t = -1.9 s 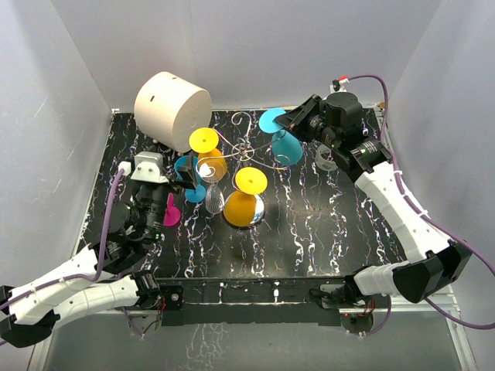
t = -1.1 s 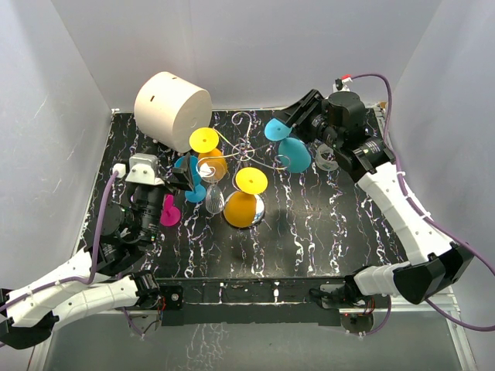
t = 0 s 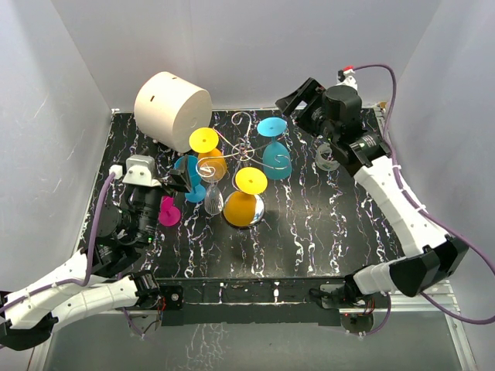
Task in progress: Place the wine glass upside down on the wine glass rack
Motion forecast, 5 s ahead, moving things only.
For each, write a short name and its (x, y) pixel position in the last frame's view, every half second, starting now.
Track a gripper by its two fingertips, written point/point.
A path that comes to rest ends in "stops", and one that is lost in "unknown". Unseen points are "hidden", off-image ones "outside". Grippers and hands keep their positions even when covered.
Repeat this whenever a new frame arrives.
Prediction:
pink wine glass: (163, 205) (163, 205) (163, 205) (163, 205) (163, 205) (163, 205) (160, 201) (148, 184) (130, 134) (142, 69) (190, 49)
robot's left gripper: (151, 148)/(188, 154) (153, 147)/(189, 153) (150, 148)/(185, 151) (147, 163)/(173, 160) (146, 158)/(160, 156) (153, 185)/(166, 183) (160, 192)/(169, 190) (157, 187)/(158, 187) (128, 128)/(129, 128) (134, 68)/(135, 68) (175, 47)/(176, 47)
robot's right gripper: (279, 101)/(297, 115) (322, 125)/(336, 135) (322, 155)/(332, 161) (320, 160)/(330, 166) (321, 160)/(331, 166) (322, 158)/(332, 164) (323, 155)/(333, 162) (328, 144)/(338, 151) (329, 132)/(340, 140) (312, 116)/(319, 123) (297, 83)/(296, 94)

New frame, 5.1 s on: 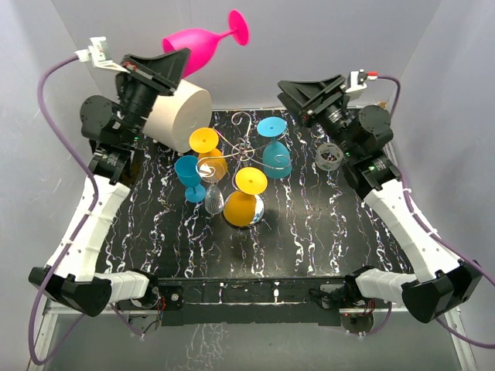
pink wine glass: (203, 46) (256, 57) (265, 58) (270, 63) (268, 64) (268, 65) (292, 56) (326, 93) (340, 136) (335, 159) (327, 164)
robot's left gripper: (189, 49)/(189, 49) (237, 60)/(238, 60) (245, 63)/(245, 63) (251, 68)/(251, 69) (249, 70)/(250, 71) (250, 73)/(250, 73) (245, 78)/(253, 86) (244, 91)/(252, 107) (276, 98)/(277, 111) (291, 105)/(295, 106) (294, 115)/(298, 111)
robot's right gripper: (283, 81)/(282, 92) (278, 68)/(276, 80) (292, 59)/(288, 71) (293, 50)/(287, 60) (289, 52)/(287, 57) (289, 51)/(288, 55) (316, 39)/(314, 41) (355, 69)/(356, 69) (377, 117)/(380, 116) (334, 147)/(338, 146) (330, 149)/(335, 148)

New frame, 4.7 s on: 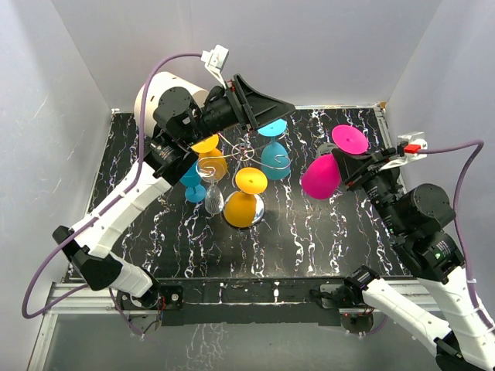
pink wine glass: (331, 164) (324, 164) (318, 159) (316, 157) (319, 155) (316, 156) (303, 158) (288, 160) (276, 159) (270, 161) (269, 165)
robot's left gripper: (289, 108)/(295, 107) (305, 127)/(310, 122) (312, 135)/(317, 129) (315, 132)/(316, 130) (315, 133)/(316, 132) (309, 135)/(310, 134) (295, 133)/(295, 133) (280, 137)/(280, 136) (272, 139)/(272, 138) (266, 142)/(266, 142) (263, 148)/(263, 148)
robot's right gripper: (334, 148)/(338, 147) (324, 148)/(329, 147) (317, 142)/(321, 140) (315, 144)/(319, 142) (308, 151)/(329, 144) (322, 163)/(341, 162) (329, 155)/(339, 159) (338, 144)/(347, 151) (334, 144)/(344, 152) (329, 142)/(340, 150) (327, 143)/(338, 151)

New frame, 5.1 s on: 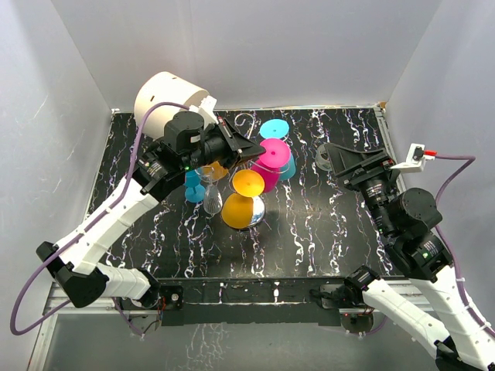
pink wine glass: (269, 166) (272, 175) (275, 175) (279, 173) (277, 177) (275, 180) stops
robot's left gripper: (264, 150)/(264, 149) (268, 157)/(269, 156) (272, 157)/(272, 157) (276, 148)/(277, 148) (271, 151)/(272, 150) (263, 149)/(268, 147) (254, 145)/(263, 143) (213, 119)/(230, 120) (143, 131)/(162, 125) (159, 161)/(174, 154) (171, 173)/(178, 170)

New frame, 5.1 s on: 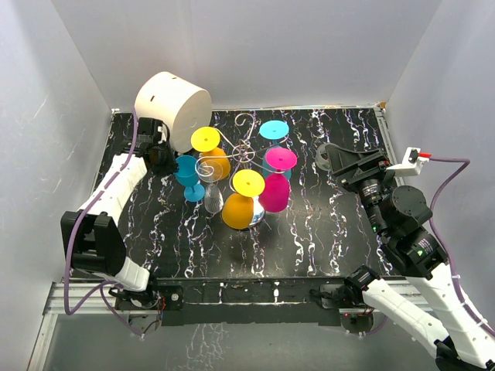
blue wine glass: (189, 177) (186, 177) (164, 150) (151, 105) (157, 83) (181, 83) (192, 81) (196, 82) (197, 80) (212, 74) (236, 71)
robot's left gripper: (171, 173)/(176, 171) (167, 174)/(168, 173) (144, 149)/(145, 149) (108, 104)/(109, 103) (140, 86)/(141, 86) (153, 84)/(154, 84) (163, 79)/(164, 79) (170, 81)/(171, 81) (169, 81)/(170, 82) (158, 95)/(172, 100) (151, 87)/(162, 84)
robot's right gripper: (328, 145)/(339, 155) (328, 145)/(339, 155) (316, 140)/(329, 150) (292, 127)/(304, 135) (265, 103)/(274, 106) (234, 86)/(236, 94) (237, 65)/(235, 76) (215, 64)/(215, 75) (213, 62)/(213, 65) (238, 50)/(238, 52) (247, 63)/(250, 63)

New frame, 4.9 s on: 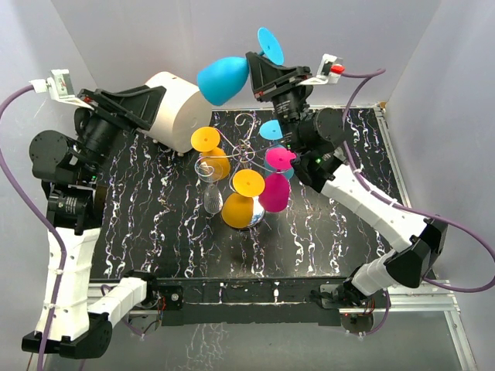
blue wine glass: (237, 70) (236, 75) (225, 82) (219, 86) (212, 82) (211, 75) (213, 95) (219, 113) (228, 127) (233, 129) (237, 131)
robot's left gripper: (148, 86)/(161, 86) (182, 81)/(185, 72) (204, 69)/(203, 60) (210, 70)/(211, 68) (203, 67)/(203, 66) (201, 58)/(202, 58) (215, 78)/(215, 78) (218, 101)/(219, 100) (225, 106)/(225, 106) (228, 105)/(228, 104) (235, 109)/(236, 109)
robot's right gripper: (251, 52)/(254, 52) (243, 61)/(246, 61) (222, 73)/(225, 71) (215, 78)/(218, 76) (208, 86)/(225, 71) (259, 106)/(281, 90) (285, 128)/(300, 119) (285, 137)/(298, 131) (285, 139)/(296, 134) stops

